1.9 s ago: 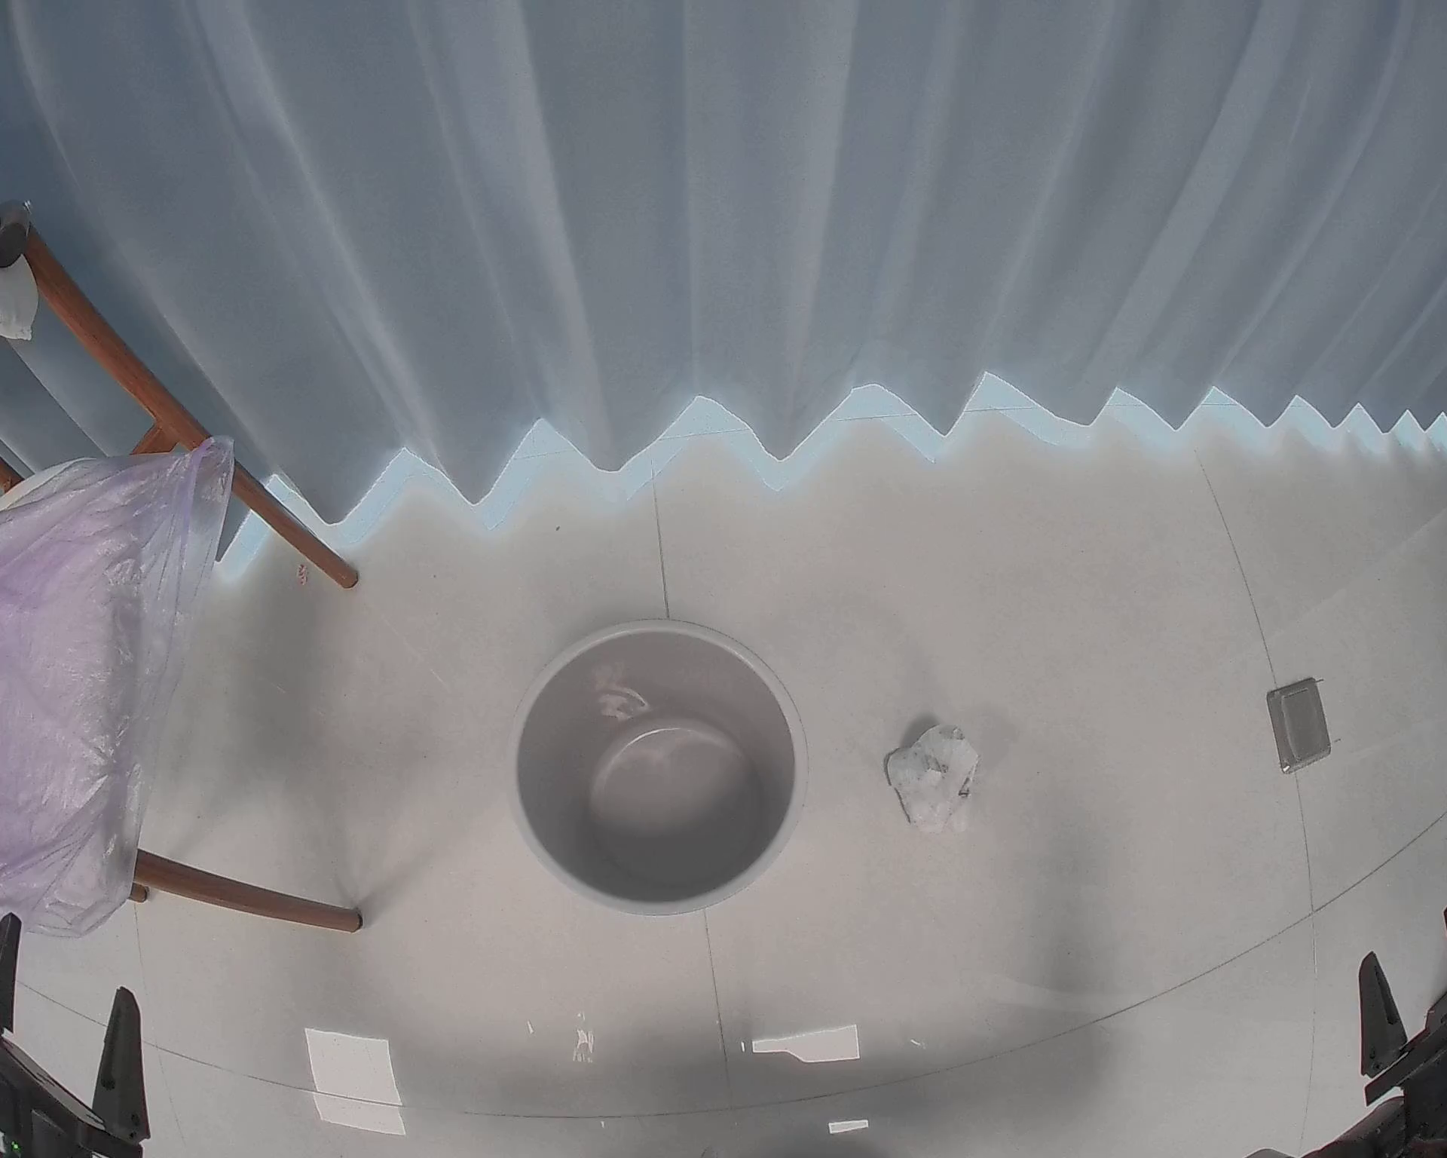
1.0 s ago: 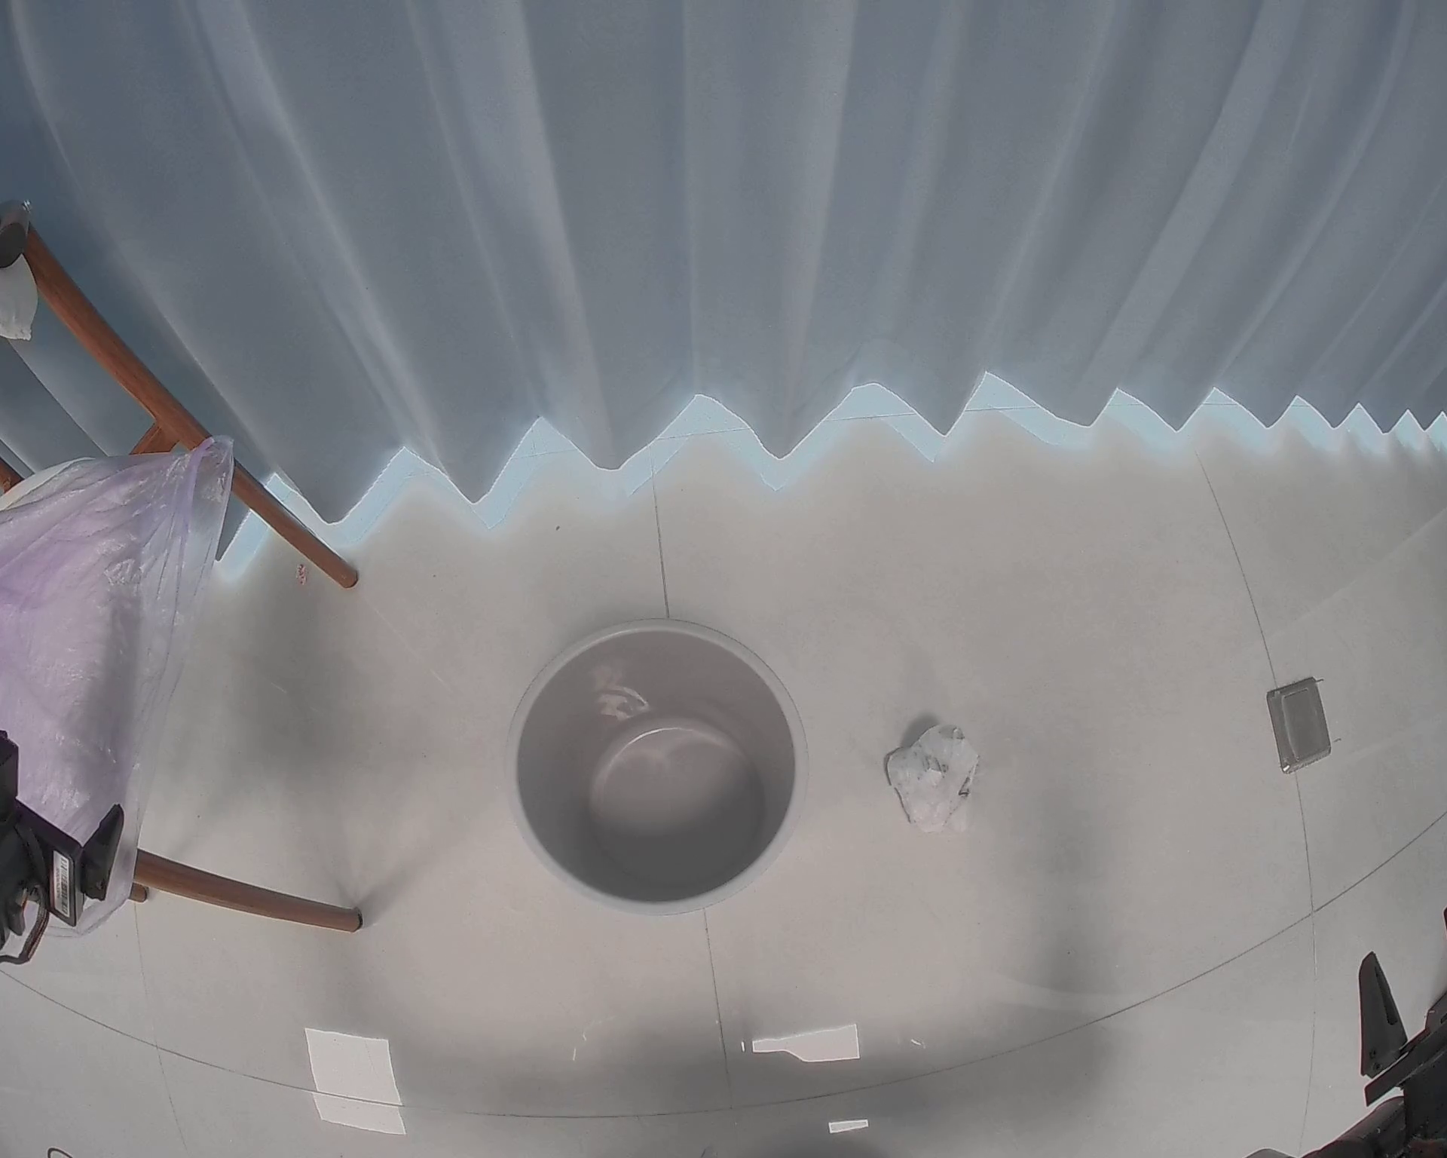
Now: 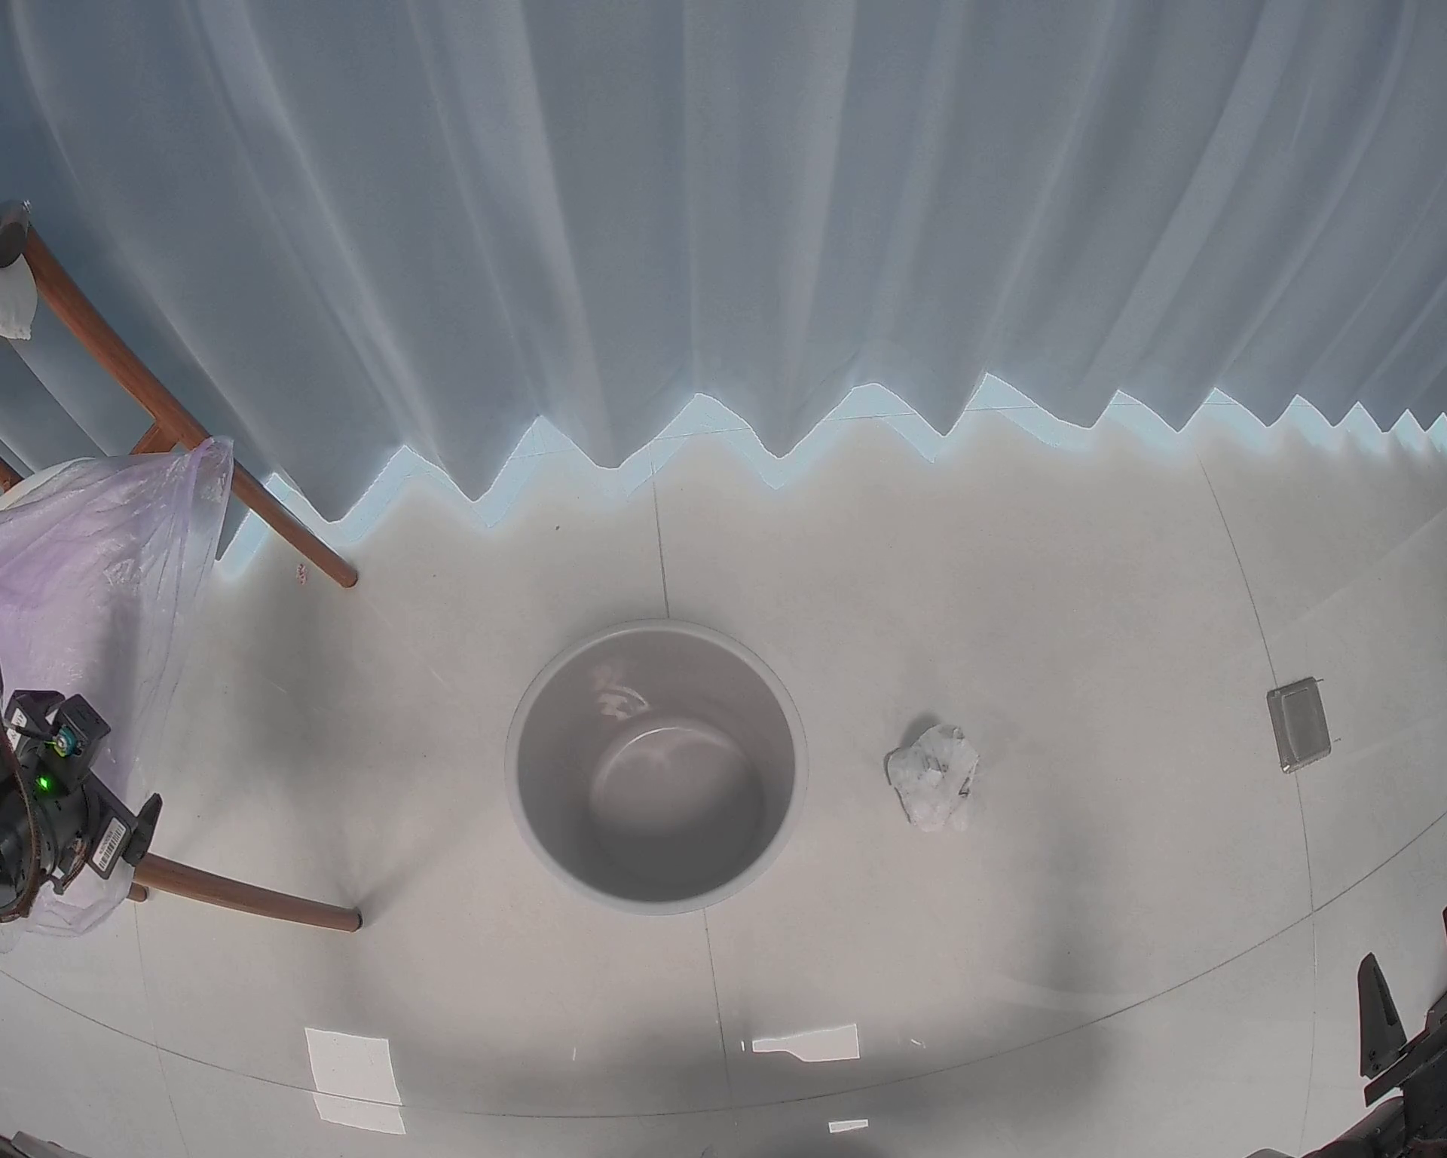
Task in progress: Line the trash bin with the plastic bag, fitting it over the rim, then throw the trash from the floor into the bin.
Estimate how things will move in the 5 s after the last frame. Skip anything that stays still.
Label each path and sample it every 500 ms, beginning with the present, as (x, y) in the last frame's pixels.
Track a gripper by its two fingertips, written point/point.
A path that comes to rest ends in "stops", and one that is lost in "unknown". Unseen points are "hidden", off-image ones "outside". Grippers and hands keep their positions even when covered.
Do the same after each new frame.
purple plastic bag: (81, 667) (86, 665) (84, 665) (81, 665) (77, 668) (75, 664) (97, 658) (133, 654) (204, 655) (286, 667) (399, 657)
robot's left gripper: (65, 704)/(154, 799) (92, 713)/(175, 816) (82, 676)/(166, 775) (115, 728)/(127, 741) (97, 737)/(103, 741) (80, 690)/(87, 692) (85, 655)/(90, 653) (146, 591)/(151, 589) (248, 573)/(253, 572) (346, 603)/(351, 604) (423, 656)/(428, 659)

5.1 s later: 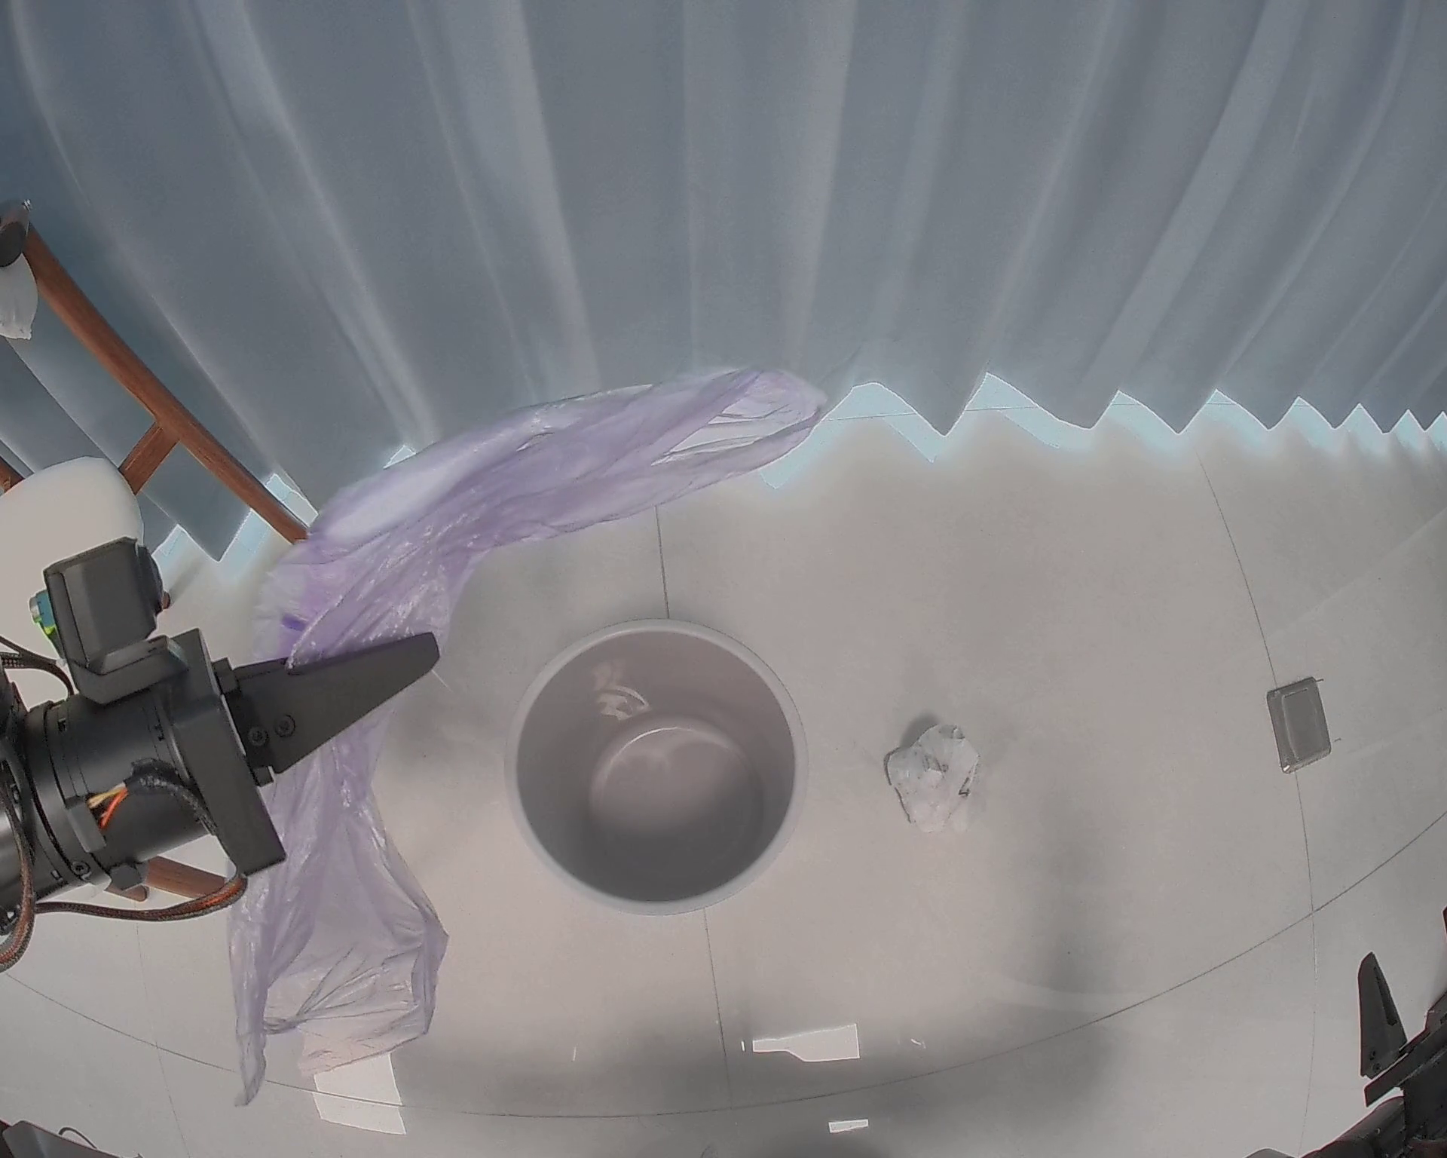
purple plastic bag: (423, 654) (489, 661) (493, 642) (511, 660) (540, 731) (599, 733) (658, 648) (678, 625) stops
robot's left gripper: (426, 648)/(432, 650) (436, 635)/(441, 638) (450, 625)/(456, 628) (475, 675)/(481, 680) (469, 732)/(476, 739) (533, 646)/(541, 649) (660, 456)/(669, 457) (646, 562)/(654, 565) (593, 599)/(600, 602) (628, 534)/(636, 537) (622, 572)/(630, 575)
robot's right gripper: (1370, 961)/(1445, 916) (1370, 961)/(1445, 916) (1370, 961)/(1445, 916) (1370, 961)/(1445, 916) (1370, 960)/(1445, 916) (1370, 960)/(1445, 916) (1370, 960)/(1445, 916) (1370, 960)/(1445, 916) (1370, 961)/(1445, 916) (1369, 961)/(1445, 915) (1413, 918)/outside

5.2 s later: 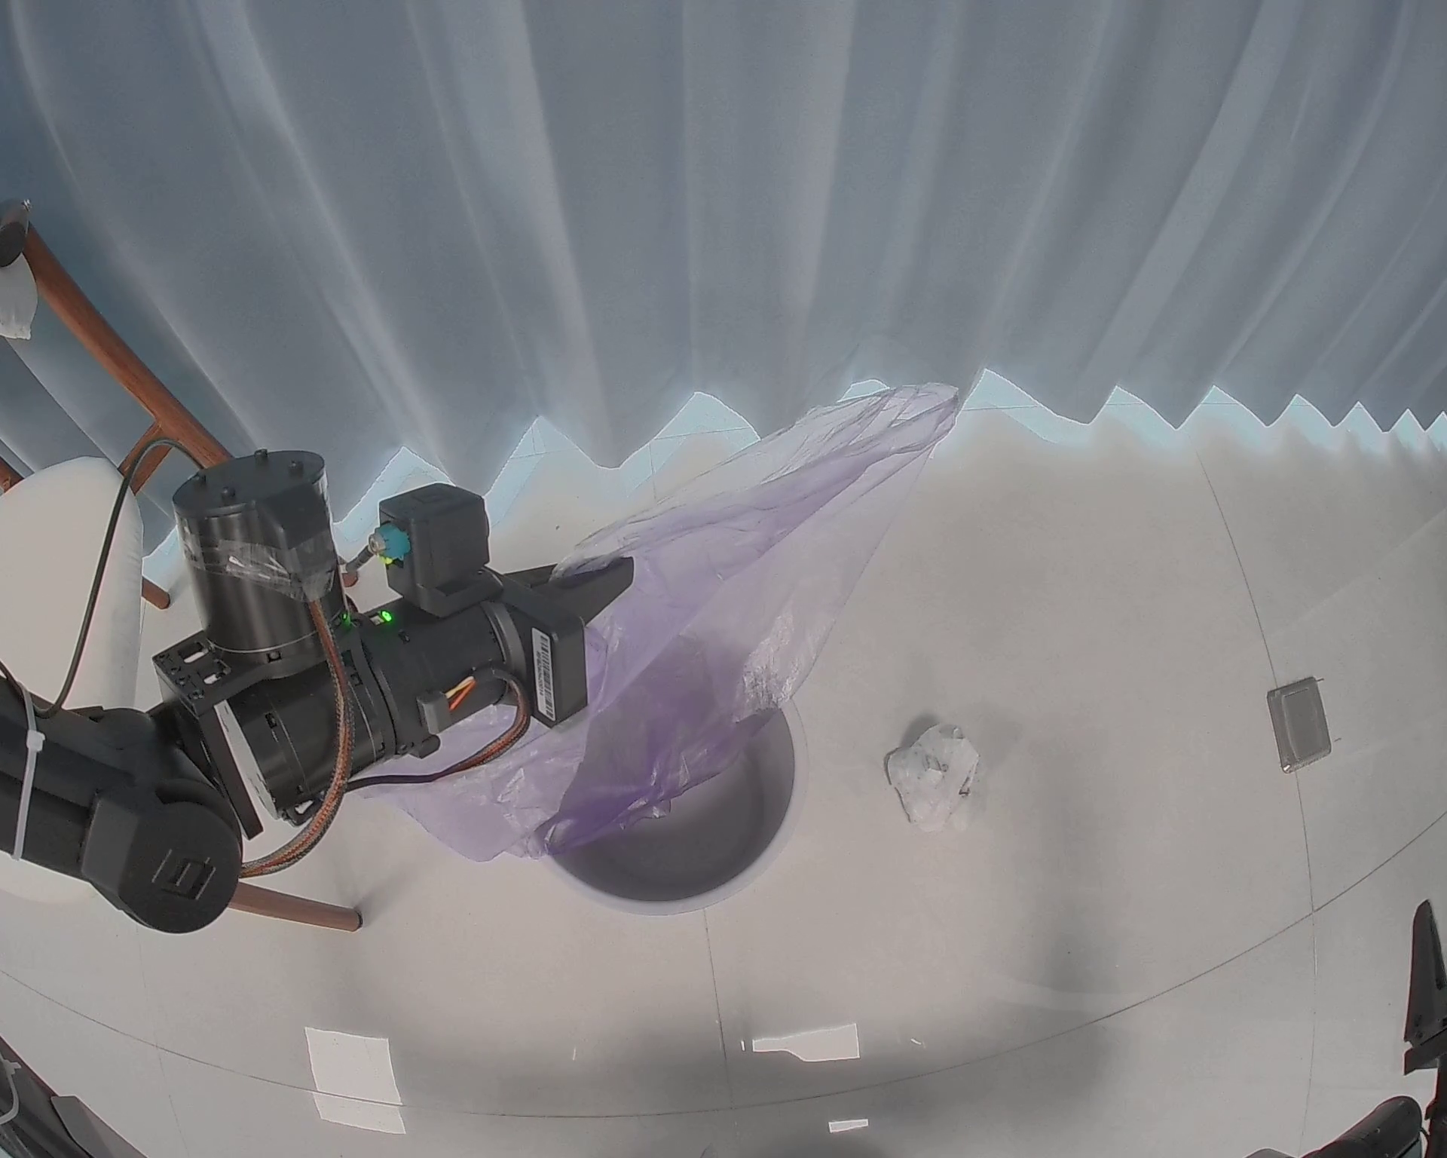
robot's left gripper: (621, 569)/(629, 573) (624, 562)/(632, 565) (632, 559)/(640, 563) (641, 563)/(649, 567) (641, 565)/(649, 569) (644, 561)/(652, 565) (662, 570)/(670, 574) (671, 575)/(679, 579) stops
robot's right gripper: (1424, 908)/outside (1414, 887)/outside (1300, 897)/(1359, 872) (1206, 970)/(1275, 932) (1104, 1059)/(1178, 983) (1031, 1018)/(1110, 932) (913, 1005)/(998, 913) (805, 1020)/(893, 924) (693, 1038)/(787, 945) (599, 1061)/(696, 973) (563, 1040)/(569, 1036)

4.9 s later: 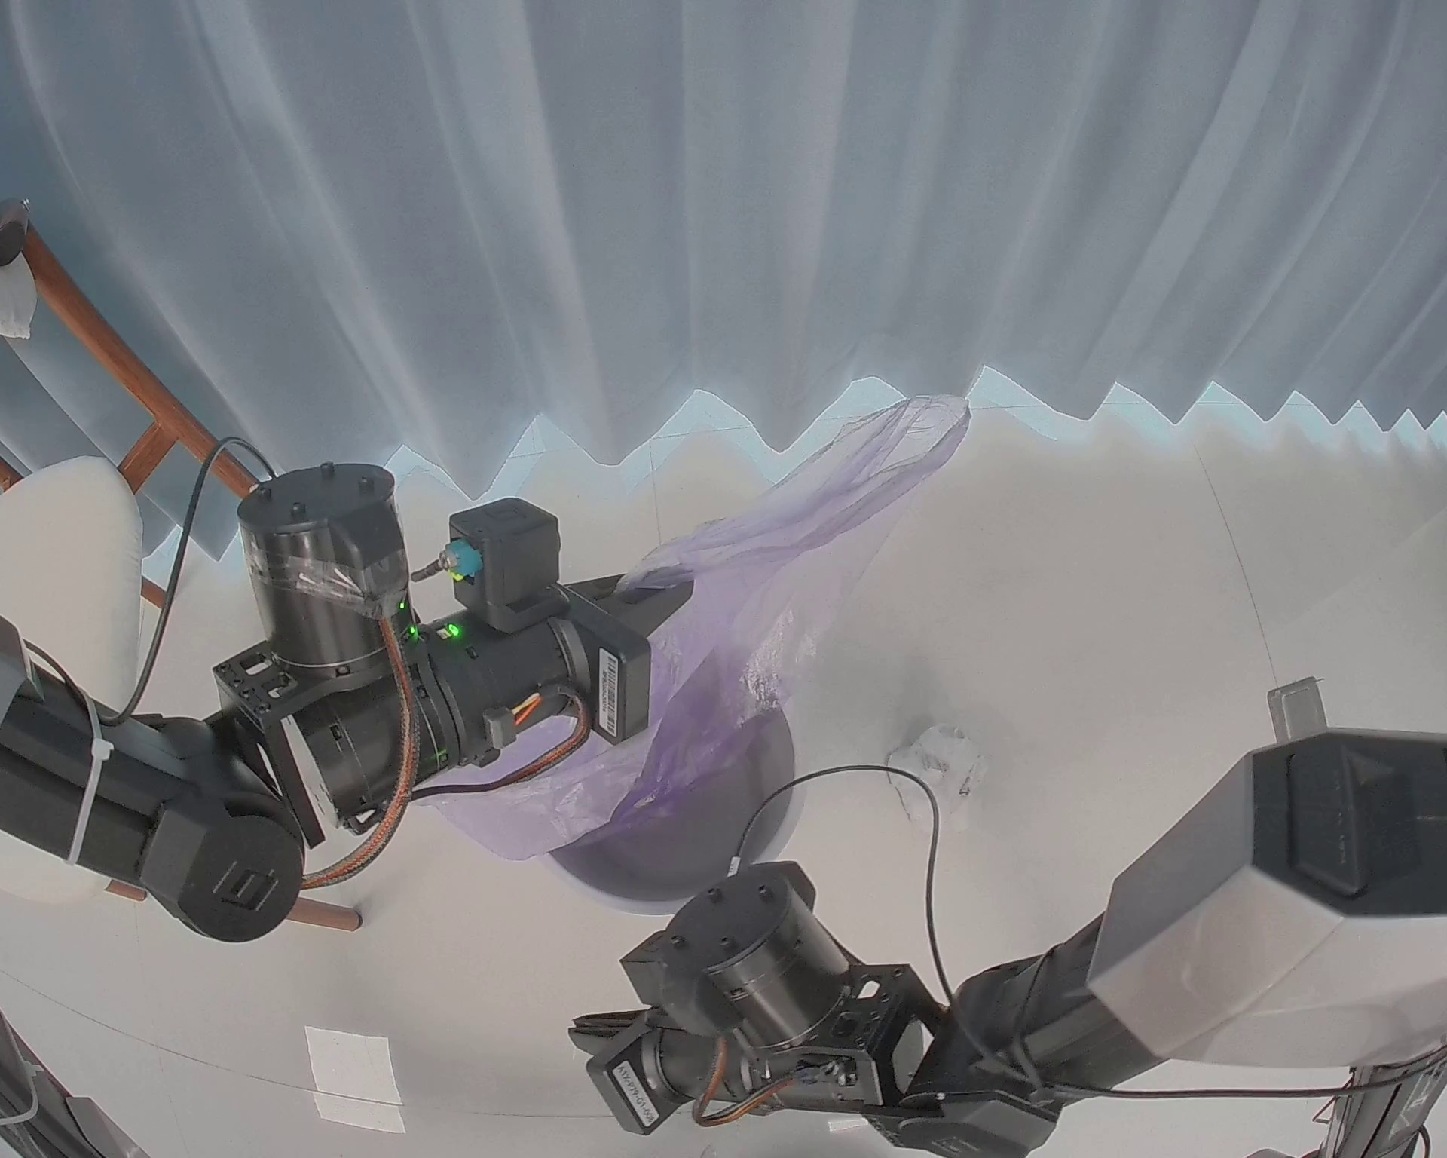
purple plastic bag: (690, 633) (690, 633) (690, 633) (690, 633) (690, 633) (691, 630) (688, 623) (670, 608) (656, 598) (660, 602) (674, 656)
gray round trash bin: (656, 767) (656, 767) (656, 767) (656, 767) (656, 767) (666, 758) (674, 751) (674, 751) (674, 751) (674, 751) (678, 819)
robot's left gripper: (681, 581)/(689, 585) (681, 581)/(688, 585) (681, 579)/(689, 584) (680, 584)/(688, 588) (680, 584)/(688, 588) (680, 583)/(688, 587) (678, 569)/(687, 574) (629, 522)/(638, 525) (613, 519)/(621, 523) (622, 520)/(630, 524) (640, 529)/(648, 533)
robot's right gripper: (582, 1035)/(588, 1031) (495, 1032)/(502, 1029) (437, 979)/(444, 977) (384, 925)/(391, 922) (386, 862)/(392, 860) (435, 849)/(441, 847) (494, 915)/(500, 914) (423, 876)/(430, 877) (560, 985)/(568, 984) (855, 1008)/(862, 1005) (968, 922)/(974, 920)

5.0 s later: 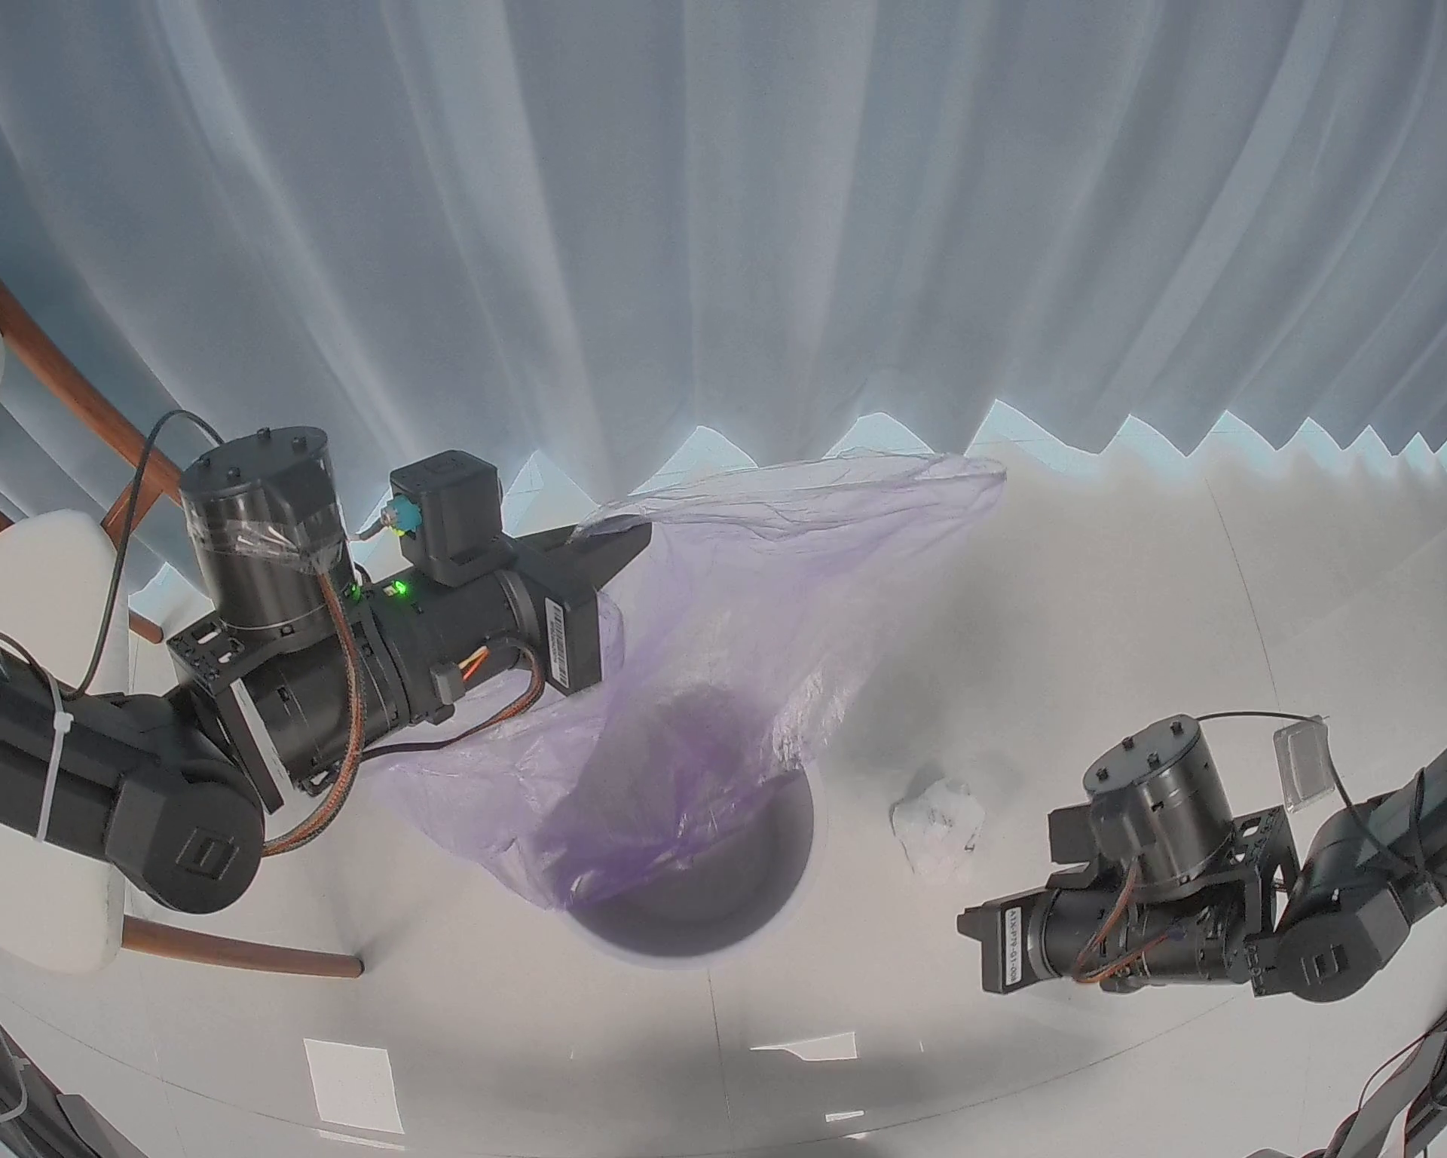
purple plastic bag: (674, 656) (696, 712) (680, 730) (662, 753) (647, 792) (664, 802) (699, 799) stops
gray round trash bin: (678, 819) (683, 882) stops
robot's left gripper: (640, 529)/(648, 533) (660, 583)/(668, 587) (647, 613)/(656, 618) (650, 616)/(658, 621) (652, 615)/(660, 619) (670, 640)/(678, 645) (717, 638)/(725, 643) (724, 640)/(732, 645) stops
robot's right gripper: (968, 922)/(974, 920) (981, 783)/(987, 782) (926, 701)/(931, 701) (769, 672)/(775, 671) (684, 841)/(690, 838) (731, 881)/(737, 878) (769, 935)/(776, 931) (638, 1025)/(644, 1021) (449, 1034)/(456, 1031) (376, 1023)/(382, 1020) (366, 928)/(374, 927)

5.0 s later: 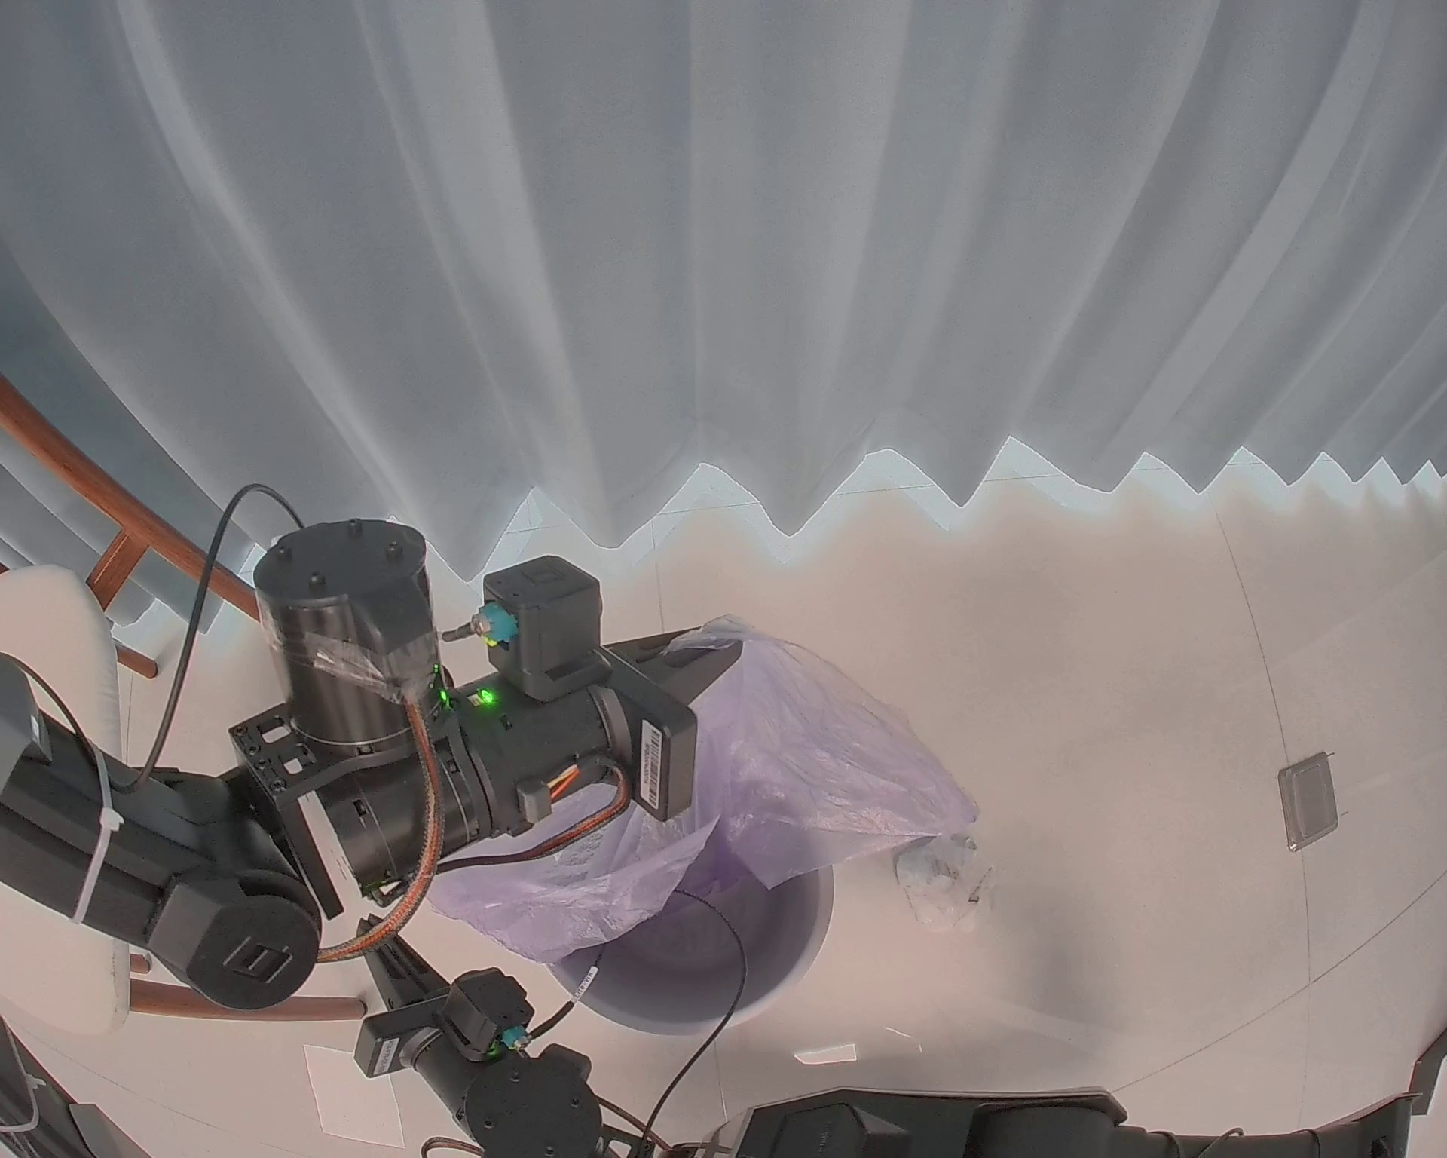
purple plastic bag: (703, 796) (705, 796) (720, 785) (748, 783) (766, 793) (761, 804) (734, 824) (696, 848) (658, 872) (641, 887) (649, 889)
robot's left gripper: (729, 639)/(738, 644) (731, 639)/(740, 644) (733, 639)/(741, 644) (741, 646)/(749, 651) (778, 659)/(786, 664) (777, 672)/(785, 676) (733, 694)/(741, 698) (662, 748)/(669, 754) (602, 787)/(610, 794) (567, 808)/(575, 814) (563, 845)/(571, 852)
robot's right gripper: (366, 928)/(374, 927) (415, 914)/(423, 913) (478, 840)/(485, 841) (564, 819)/(571, 820) (655, 816)/(661, 817) (612, 912)/(619, 912) (625, 1038)/(632, 1037) (730, 1056)/(738, 1054) (725, 745)/(733, 748) (754, 659)/(761, 666) (860, 703)/(867, 713)

